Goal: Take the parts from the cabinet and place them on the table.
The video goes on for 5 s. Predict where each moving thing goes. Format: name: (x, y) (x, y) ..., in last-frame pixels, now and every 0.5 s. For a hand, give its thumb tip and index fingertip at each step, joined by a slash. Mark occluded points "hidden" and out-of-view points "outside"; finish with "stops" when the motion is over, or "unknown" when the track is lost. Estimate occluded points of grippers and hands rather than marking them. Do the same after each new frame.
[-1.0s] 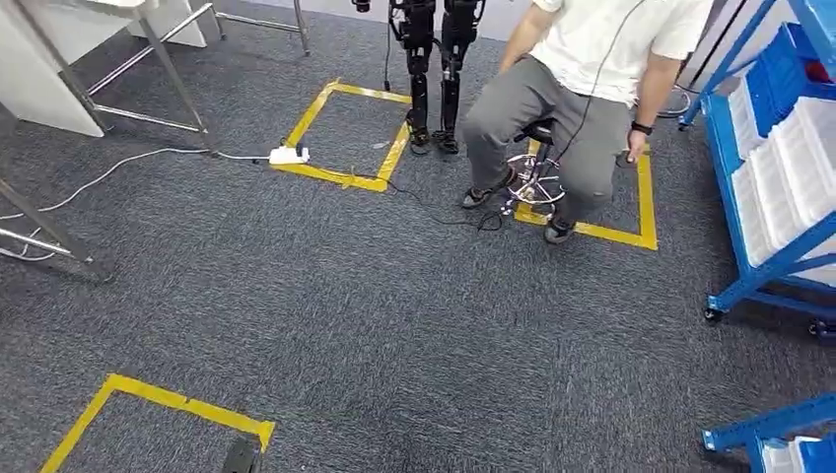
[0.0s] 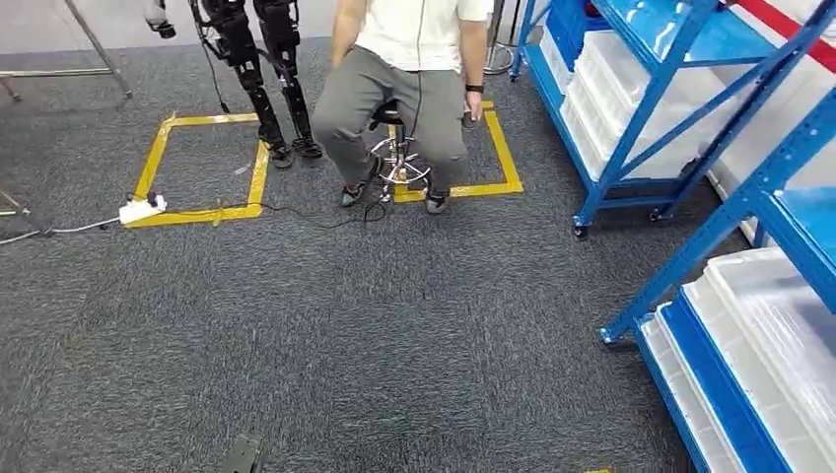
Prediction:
human hand on the right: (469, 114)/(475, 122) (390, 114)/(398, 122) (309, 119)/(319, 126) (224, 139)/(236, 146) (143, 164)/(158, 171) (39, 219)/(59, 223) outside outside outside outside outside

